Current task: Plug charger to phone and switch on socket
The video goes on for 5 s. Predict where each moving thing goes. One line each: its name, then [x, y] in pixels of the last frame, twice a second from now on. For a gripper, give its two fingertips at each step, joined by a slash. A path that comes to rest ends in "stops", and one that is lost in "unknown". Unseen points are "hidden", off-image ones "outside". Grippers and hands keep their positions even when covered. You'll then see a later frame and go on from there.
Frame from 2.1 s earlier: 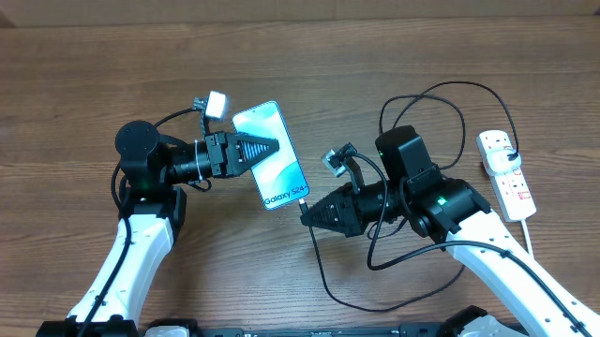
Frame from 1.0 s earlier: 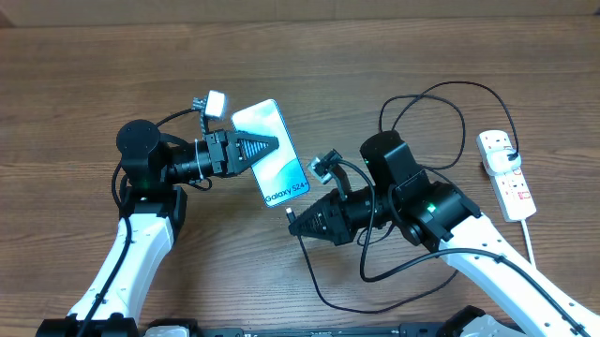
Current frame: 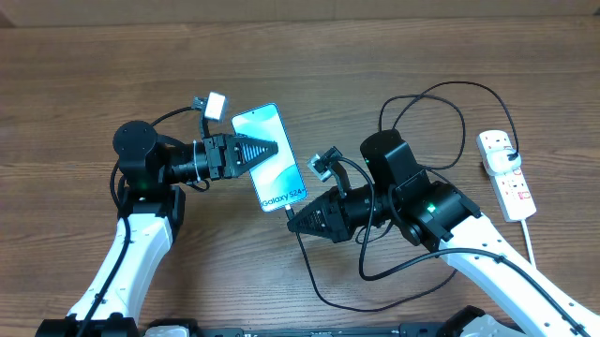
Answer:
Galaxy smartphone: [269, 157] [268, 157] [263, 149] [262, 146] [263, 149] stops
robot's left gripper: [276, 150]/[276, 150] [275, 151]/[275, 151] [270, 140]/[270, 140] [268, 138]/[268, 138] [269, 140]/[269, 140] stops

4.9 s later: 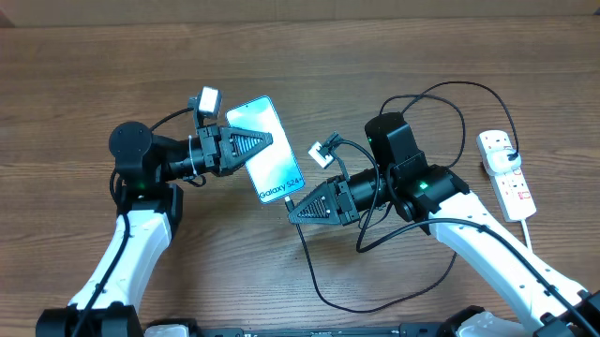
robot's right gripper: [292, 217]/[292, 217] [290, 218]/[290, 218] [286, 219]/[286, 219] [287, 220]/[287, 220] [287, 222]/[287, 222] [287, 222]/[287, 222] [287, 222]/[287, 222] [287, 221]/[288, 221] [285, 215]/[286, 215] [285, 219]/[290, 214] [305, 225]/[331, 204]

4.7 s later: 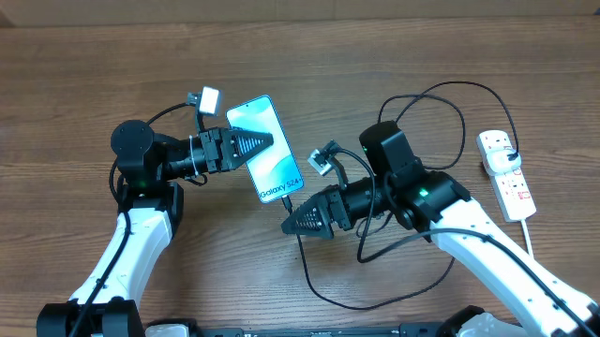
Galaxy smartphone: [265, 149] [264, 145] [263, 144] [261, 141] [259, 138] [268, 148] [264, 141] [260, 135] [268, 141] [276, 153] [282, 180]
black charger cable plug: [287, 202] [289, 196] [290, 195] [288, 192] [286, 191] [289, 202] [285, 194] [282, 188] [287, 194] [293, 205] [298, 226]
robot's left gripper: [272, 141]/[272, 141] [269, 136]/[270, 136] [269, 136]/[269, 136] [269, 135]/[269, 135] [268, 132]/[268, 132] [276, 142]/[276, 142] [273, 136]/[273, 136] [270, 129]/[270, 129] [275, 135]/[275, 135] [283, 138]/[283, 138] [288, 173]/[288, 173]
robot's right gripper: [286, 228]/[298, 216] [309, 214]/[336, 195] [289, 209]/[304, 199] [285, 191]/[285, 191] [281, 190]/[284, 188] [281, 225]/[299, 213] [286, 203]/[286, 203] [280, 195]/[280, 195] [276, 207]/[284, 202] [277, 217]/[318, 190] [307, 192]/[354, 169]

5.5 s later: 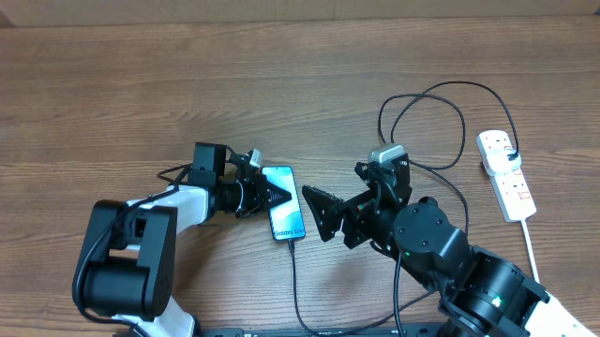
Galaxy smartphone: [283, 203] [283, 203] [283, 203] [285, 202] [284, 204] [283, 205] [283, 203] [280, 202] [279, 200] [275, 196] [274, 194]
black charger cable plug: [292, 245] [289, 246] [286, 246] [287, 245] [287, 246] [287, 246] [286, 245] [284, 243] [283, 242] [281, 237] [279, 234]
robot's left gripper: [289, 197]/[289, 197] [289, 198]/[289, 198] [289, 198]/[289, 198] [290, 197]/[290, 197] [289, 199]/[291, 199] [287, 200]/[291, 199] [285, 198]/[296, 195] [282, 198]/[298, 192] [279, 196]/[300, 189] [273, 194]/[300, 185] [269, 193]/[298, 183]

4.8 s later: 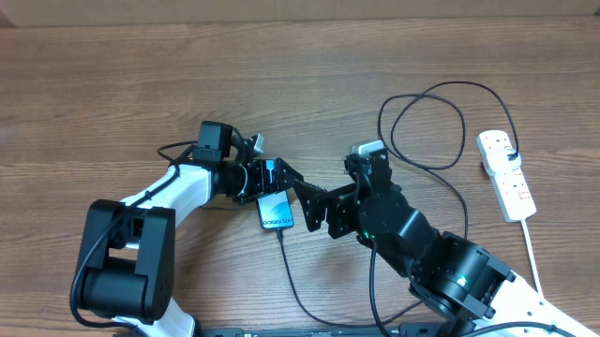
Galaxy smartphone: [274, 194] [274, 194] [273, 184] stops
black charger cable plug: [279, 234] [279, 234] [278, 223] stops
robot's left gripper: [270, 193]/[298, 183] [269, 192]/[298, 182] [256, 176]/[289, 171] [254, 171]/[287, 173] [218, 148]/[260, 148] [134, 169]/[198, 169] [45, 99]/[127, 83] [23, 61]/[115, 55] outside/[65, 122] outside/[69, 200] outside/[71, 258]
robot's right gripper: [300, 184]/[349, 168] [302, 187]/[351, 172] [303, 187]/[351, 172] [304, 185]/[353, 171] [359, 178]/[407, 191] [431, 154]/[469, 189] [469, 170]/[503, 211] [468, 170]/[502, 211] [468, 170]/[502, 211] [469, 174]/[503, 215] [476, 186]/[509, 224]

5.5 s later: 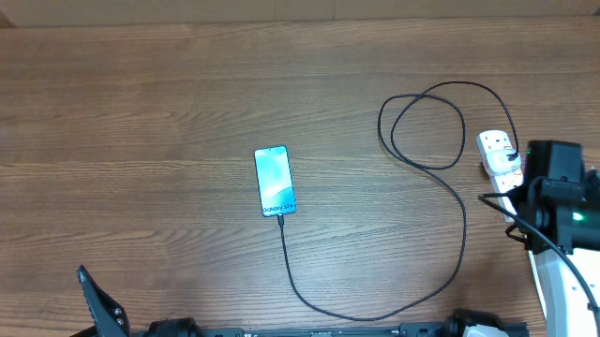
robot's left gripper: outside/[72, 270] outside/[76, 266] outside/[86, 260] [35, 242]/[125, 223] [57, 237]/[138, 222] [58, 237]/[138, 221] [61, 237]/[139, 222] stops
robot's right gripper: [541, 207]/[549, 219] [571, 223]/[571, 223] [573, 238]/[573, 238] [569, 203]/[569, 203] [534, 180]/[534, 180] [525, 172]/[525, 172] [525, 169]/[525, 169] [519, 174]/[519, 174] stops

